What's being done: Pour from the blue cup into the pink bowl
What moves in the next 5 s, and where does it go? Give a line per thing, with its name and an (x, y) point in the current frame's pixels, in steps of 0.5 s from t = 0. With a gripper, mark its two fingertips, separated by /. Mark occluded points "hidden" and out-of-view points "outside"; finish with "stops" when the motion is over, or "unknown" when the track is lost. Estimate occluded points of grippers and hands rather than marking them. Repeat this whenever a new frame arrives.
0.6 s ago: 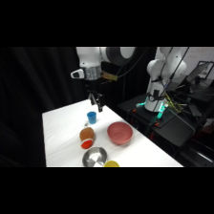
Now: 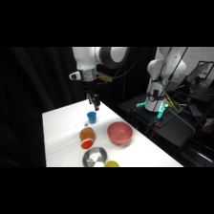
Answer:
blue cup: (92, 118) (92, 118) (92, 118) (92, 118) (92, 118) (92, 117) (90, 116) (88, 105) (96, 106) (109, 116) (122, 125)
black robot gripper: (97, 110)/(91, 104) (95, 113)/(90, 106) (92, 115)/(90, 108) (91, 118)/(90, 111) (92, 121)/(92, 115) (90, 119)/(91, 117) (88, 116)/(89, 115) (86, 104)/(87, 103) (95, 106)/(95, 104) (109, 114)/(108, 112) (123, 122)/(122, 121)

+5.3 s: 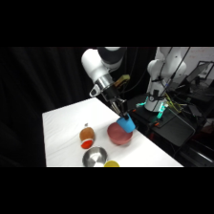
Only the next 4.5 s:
blue cup: (127, 123) (131, 118) (125, 118) (106, 115) (91, 111) (80, 108) (82, 114) (83, 118) (84, 119) (85, 120)
black robot gripper: (127, 119)/(125, 119) (130, 114)/(128, 114) (124, 113)/(122, 113) (106, 111)/(104, 110) (90, 108)/(90, 107) (78, 107)/(79, 106) (80, 113)/(81, 112) (80, 118)/(82, 116) (80, 119)/(82, 115) (79, 121)/(83, 115)

